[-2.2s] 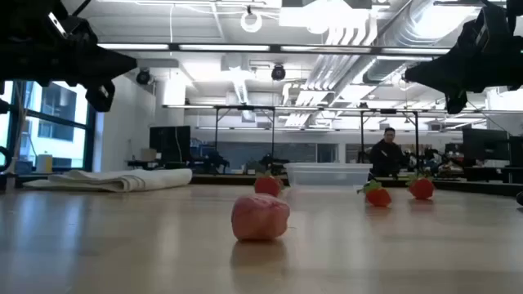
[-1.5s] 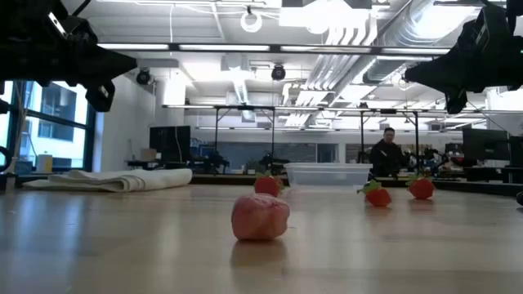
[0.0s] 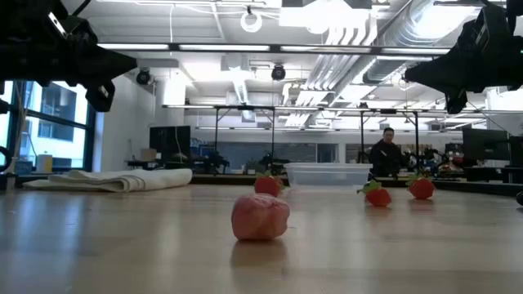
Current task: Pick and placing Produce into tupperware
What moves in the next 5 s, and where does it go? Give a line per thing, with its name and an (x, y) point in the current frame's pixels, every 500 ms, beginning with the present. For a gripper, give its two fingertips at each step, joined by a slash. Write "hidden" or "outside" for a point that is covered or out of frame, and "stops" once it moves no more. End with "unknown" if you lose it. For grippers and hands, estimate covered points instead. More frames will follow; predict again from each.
blueberry: hidden hidden hidden hidden hidden hidden hidden hidden hidden (333, 126) (331, 147)
robot's left gripper: (138, 65)/(138, 65) (141, 60)/(141, 60) (146, 68)/(146, 68) (146, 74)/(146, 74) (148, 33)/(148, 33) (193, 9)/(193, 6) (204, 19)/(207, 9) stops
robot's right gripper: (406, 74)/(406, 74) (406, 74)/(406, 74) (406, 51)/(406, 51) (395, 105)/(395, 105) (353, 117)/(355, 121) (380, 149)/(381, 152) (388, 184)/(384, 184) (382, 188)/(377, 188) (379, 198)/(377, 198) (351, 135)/(351, 135) (348, 144)/(348, 144)

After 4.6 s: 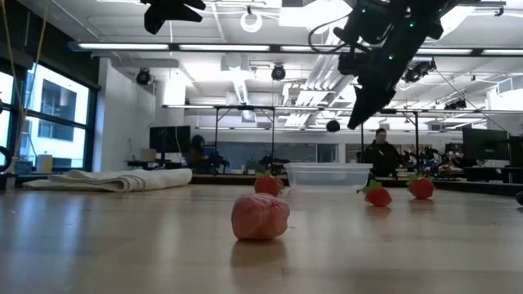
blueberry: (333, 126) (330, 152) (328, 178) (329, 184) stops
robot's left gripper: (203, 20)/(206, 9) (203, 21)/(206, 11) (200, 26)/(203, 16) (219, 66)/(224, 59) (260, 136)/(266, 132) (280, 155)/(286, 155) (275, 170)/(281, 171) (281, 177)/(287, 177) (283, 169)/(290, 170) (270, 173)/(276, 175) (277, 180)/(284, 182)
robot's right gripper: (350, 127)/(350, 127) (349, 154)/(349, 154) (342, 171)/(343, 171) (319, 119)/(322, 121) (328, 52)/(331, 55) (334, 28)/(338, 32) (339, 30)/(342, 34) (341, 29)/(343, 32) (346, 15)/(348, 19) stops

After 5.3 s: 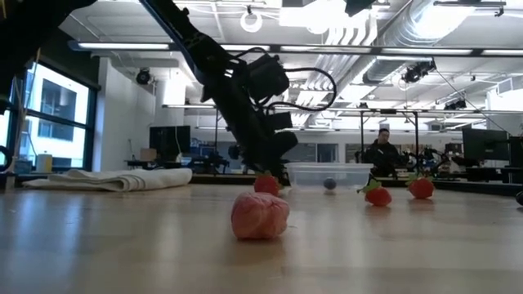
small red raspberry: hidden hidden hidden hidden hidden hidden (247, 186) (241, 185) (235, 185) stops
robot's left gripper: (276, 183)/(282, 184) (280, 180)/(280, 180) (285, 139)/(285, 139) (269, 149)/(277, 149) (264, 180)/(273, 182) (263, 182)/(271, 185) (265, 184)/(266, 185) (255, 167)/(259, 168) (230, 168)/(242, 170) (229, 178)/(239, 182) (231, 187)/(242, 191)

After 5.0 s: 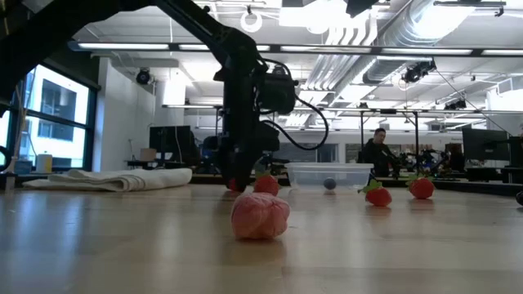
blueberry: (329, 184) (329, 184) (329, 184) (329, 184) (327, 184) (322, 184) (317, 184) (317, 184) (315, 184) (305, 184) (306, 184)
small red raspberry: (235, 185) (236, 185) (236, 185) (237, 169) (243, 158) (244, 154) (244, 151) (244, 150) (244, 150) (247, 147) (263, 132)
clear plastic tupperware: (328, 176) (328, 176) (328, 176) (328, 176) (326, 176) (322, 176) (318, 176) (317, 176) (315, 176) (309, 176) (307, 176)
robot's left gripper: (231, 187)/(242, 191) (232, 187)/(241, 190) (235, 188)/(238, 189) (238, 172)/(241, 173) (246, 154)/(249, 155) (245, 153)/(248, 154) (244, 153)/(247, 154) (245, 153)/(248, 154) (244, 153)/(248, 154) (243, 153)/(246, 154) (277, 124)/(281, 123)
robot's right gripper: (347, 16)/(350, 20) (347, 16)/(350, 20) (347, 16)/(350, 20) (360, 53)/(361, 53) (387, 122)/(387, 122) (380, 169)/(380, 169) (354, 159)/(354, 159) (362, 162)/(362, 162) (361, 170)/(361, 170) (353, 171)/(353, 171) (351, 137)/(351, 137)

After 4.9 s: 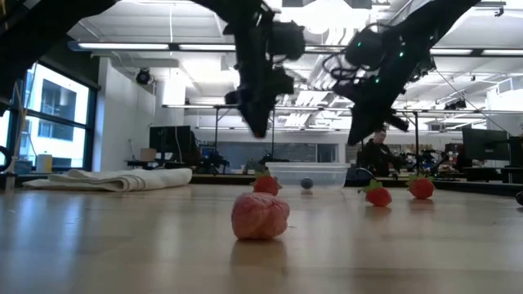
small red raspberry: (258, 131) (281, 134) (289, 140) (289, 159) (297, 183) (293, 184) (293, 184) (293, 184) (286, 184) stops
clear plastic tupperware: (307, 176) (307, 176) (307, 176) (307, 176) (307, 176) (307, 176) (307, 176) (307, 176) (301, 176) stops
robot's left gripper: (260, 134)/(264, 135) (294, 128)/(299, 128) (288, 145)/(292, 145) (283, 146)/(289, 146) (275, 142)/(283, 142) (246, 107)/(250, 107) (242, 101)/(245, 101) (243, 100)/(246, 100) (244, 100)/(247, 100) (244, 100)/(247, 100) (248, 97)/(251, 97)
robot's right gripper: (349, 144)/(349, 144) (355, 104)/(355, 104) (362, 88)/(362, 88) (363, 89)/(363, 89) (372, 108)/(372, 108) (359, 169)/(359, 169) (344, 160)/(344, 160) (354, 170)/(354, 170) (341, 175)/(341, 175) (336, 172)/(336, 172) (357, 143)/(357, 143)

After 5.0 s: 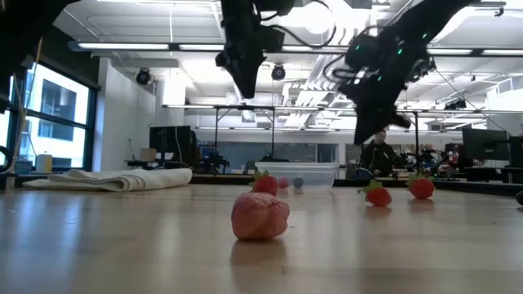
strawberry with green leaves: (266, 185) (266, 185) (266, 185) (267, 186) (267, 187) (262, 188) (253, 187) (244, 187) (232, 188) stops
robot's left gripper: (248, 97)/(251, 97) (254, 124)/(252, 119) (266, 164)/(256, 165) (259, 171)/(250, 176) (282, 145)/(278, 143) (290, 158)/(287, 156) (291, 171)/(290, 170) (291, 189)/(291, 190) (295, 175)/(298, 174) (257, 156)/(250, 152) (249, 169)/(231, 166)
robot's right gripper: (357, 143)/(357, 143) (372, 106)/(377, 111) (382, 107)/(388, 112) stops

